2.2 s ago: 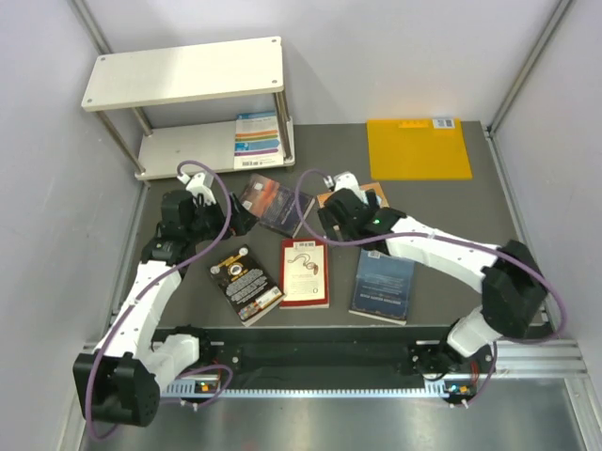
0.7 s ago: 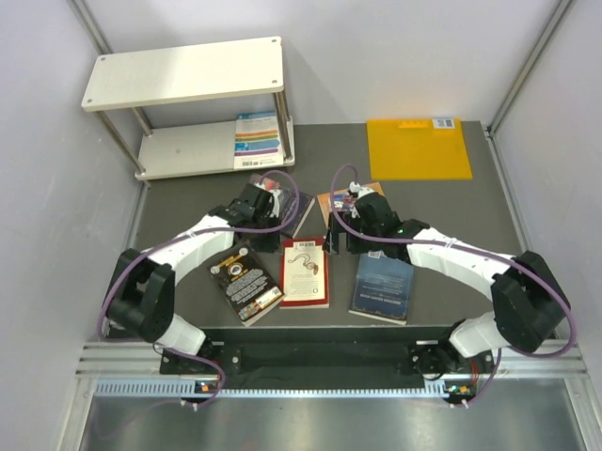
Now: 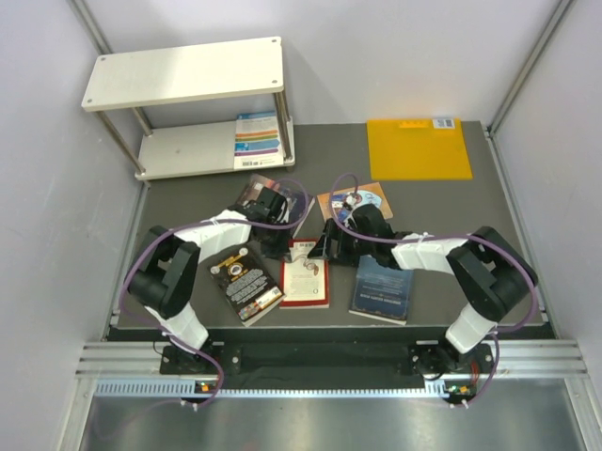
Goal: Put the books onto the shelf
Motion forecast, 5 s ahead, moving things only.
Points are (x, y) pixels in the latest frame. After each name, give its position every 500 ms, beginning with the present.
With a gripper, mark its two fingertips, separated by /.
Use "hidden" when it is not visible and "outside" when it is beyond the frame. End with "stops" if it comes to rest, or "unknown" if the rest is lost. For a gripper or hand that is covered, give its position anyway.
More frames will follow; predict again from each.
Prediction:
red and cream book: (305, 272) (305, 272) (303, 271) (302, 265) (305, 238) (303, 225) (301, 212) (298, 204) (295, 204) (282, 200) (257, 183)
robot's left gripper: (290, 261)/(290, 261) (291, 261)/(291, 261) (291, 260)/(291, 260) (268, 238)/(287, 238) (260, 234)/(282, 233) (262, 239)/(288, 233) (269, 241)/(291, 236) (270, 240)/(288, 235) (280, 231)/(281, 230) (264, 229)/(267, 228) (239, 208)/(242, 206)
robot's right gripper: (309, 256)/(328, 261) (305, 258)/(317, 262) (299, 263)/(308, 266) (301, 263)/(301, 263) (310, 231)/(310, 231) (311, 215)/(311, 215) (307, 203)/(307, 203) (301, 197)/(301, 197) (303, 198)/(303, 198) (302, 202)/(309, 208) (314, 211)/(329, 214)

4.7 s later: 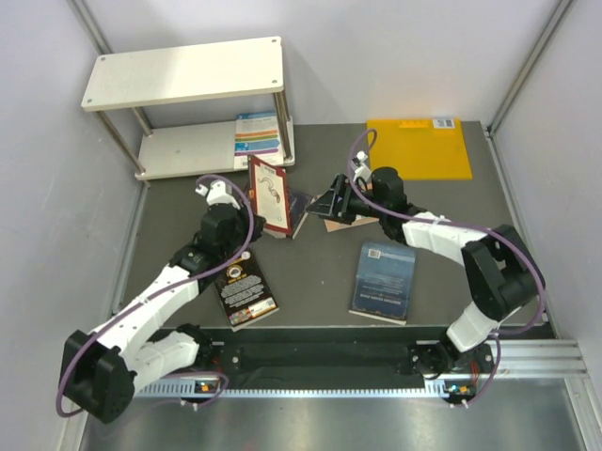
red and cream book: (270, 196) (245, 171) (244, 146) (249, 130) (256, 121) (258, 123) (259, 129) stops
robot's left gripper: (259, 221)/(262, 219) (233, 196)/(235, 194) (231, 175)/(231, 173) (228, 144)/(227, 143) (244, 139)/(244, 137) (251, 144)/(251, 142) (249, 148)/(252, 141) (248, 156)/(254, 142) (231, 149)/(245, 134) (231, 183)/(249, 171) (319, 237)/(336, 240)
robot's right gripper: (307, 209)/(319, 214) (317, 218)/(332, 221) (323, 228)/(338, 230) (328, 226)/(344, 229) (330, 226)/(346, 229) (334, 233)/(350, 235) (334, 233)/(351, 236) (334, 233)/(351, 236) (334, 235)/(350, 238) (344, 237)/(362, 238) (382, 239)/(401, 246)

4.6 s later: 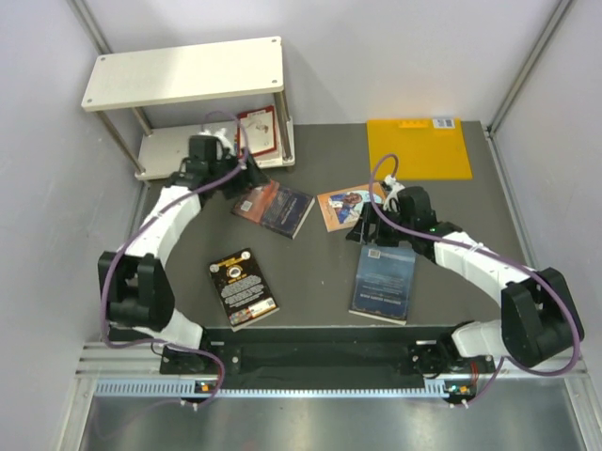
blue book: (383, 284) (383, 284) (383, 284) (383, 284) (383, 284) (378, 282) (374, 282) (371, 281) (366, 281) (360, 278) (354, 256)
robot's left gripper: (250, 190)/(269, 182) (333, 246)/(343, 249) (367, 266)/(367, 266) (367, 274)/(367, 274) (367, 274)/(367, 274) (367, 274)/(367, 274) (368, 273)/(368, 273) (368, 274)/(368, 274) (363, 274)/(363, 274) (314, 264)/(341, 274) (292, 271)/(322, 271)
robot's right gripper: (348, 237)/(367, 239) (391, 241)/(409, 250) (401, 260)/(418, 272) (396, 261)/(412, 272) (398, 260)/(410, 268) (396, 260)/(404, 266) (390, 264)/(395, 267) (387, 266)/(391, 269) (377, 266)/(377, 266) (370, 262)/(370, 262) (366, 241)/(366, 241)

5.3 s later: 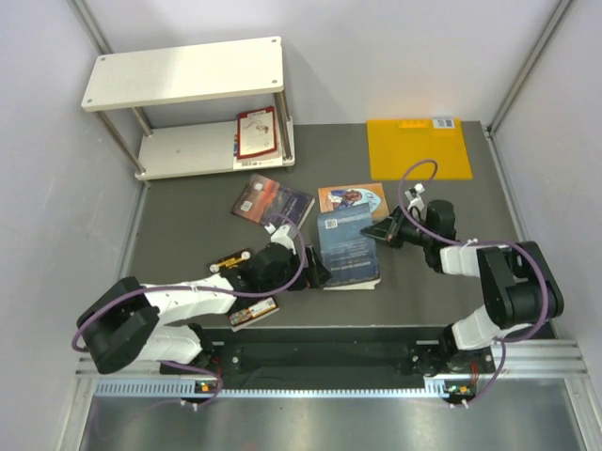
blue book: (348, 247) (344, 233) (320, 227) (283, 209) (257, 179) (245, 137) (244, 123) (250, 120) (256, 121) (258, 122) (256, 127)
robot's left gripper: (308, 278)/(332, 275) (329, 269)/(339, 268) (324, 265)/(327, 264) (276, 246)/(280, 245) (252, 212)/(254, 210) (236, 170)/(237, 169) (235, 153)/(234, 150) (236, 140)/(235, 137) (248, 144)/(247, 142) (252, 144)/(251, 142) (247, 148)/(244, 135)
robot's right gripper: (361, 232)/(361, 232) (357, 219)/(357, 219) (357, 215)/(358, 219) (356, 216)/(358, 220) (355, 223)/(358, 228) (355, 228)/(359, 233) (356, 232)/(360, 237) stops

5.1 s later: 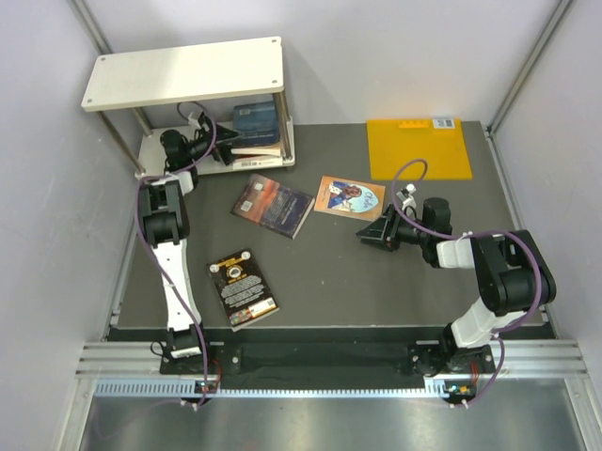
robot's left gripper: (247, 148)/(243, 133) (246, 151)/(241, 133) (225, 150)/(228, 131) (244, 150)/(251, 132) (235, 154)/(249, 139) (217, 165)/(240, 153) (199, 186)/(225, 174) (204, 238)/(230, 222) (201, 263)/(225, 243) (202, 290)/(226, 266) (209, 295)/(232, 271)
robot's right gripper: (356, 234)/(360, 240) (356, 234)/(360, 240) (356, 237)/(360, 243) (356, 238)/(360, 243) (356, 239)/(360, 244) (356, 240)/(361, 246) (351, 240)/(358, 245) (301, 242)/(318, 235) (259, 264)/(259, 264) (250, 274)/(250, 274) (256, 283)/(256, 283)

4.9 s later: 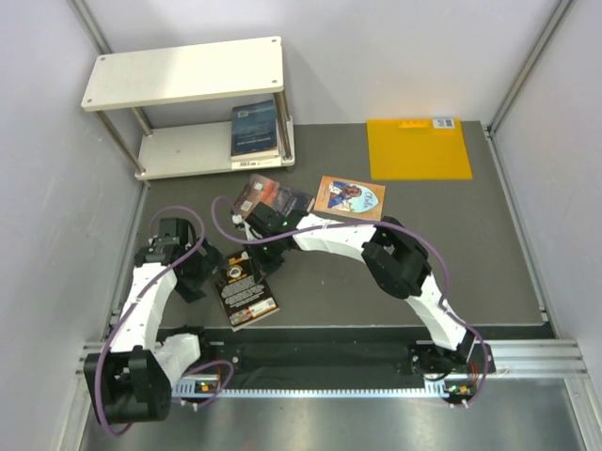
black book: (244, 288) (245, 287) (248, 283) (249, 280) (257, 281) (263, 279) (268, 270) (272, 262) (275, 253) (276, 233) (277, 209)
robot's left gripper: (205, 294)/(228, 270) (218, 293)/(239, 269) (225, 276)/(242, 253) (230, 275)/(243, 260) (243, 276)/(243, 276) (248, 272)/(248, 272) (256, 257)/(256, 257) (259, 247)/(259, 247) (262, 241)/(262, 241) (252, 259)/(263, 245) (236, 248)/(253, 230)
robot's right gripper: (256, 283)/(256, 283) (257, 284)/(257, 284) (258, 285)/(258, 285) (258, 285)/(258, 285) (259, 285)/(259, 285) (285, 268)/(298, 267) (289, 257)/(299, 261) (286, 256)/(295, 262) (286, 256)/(291, 260) (290, 260)/(290, 261) (289, 214)/(290, 215)

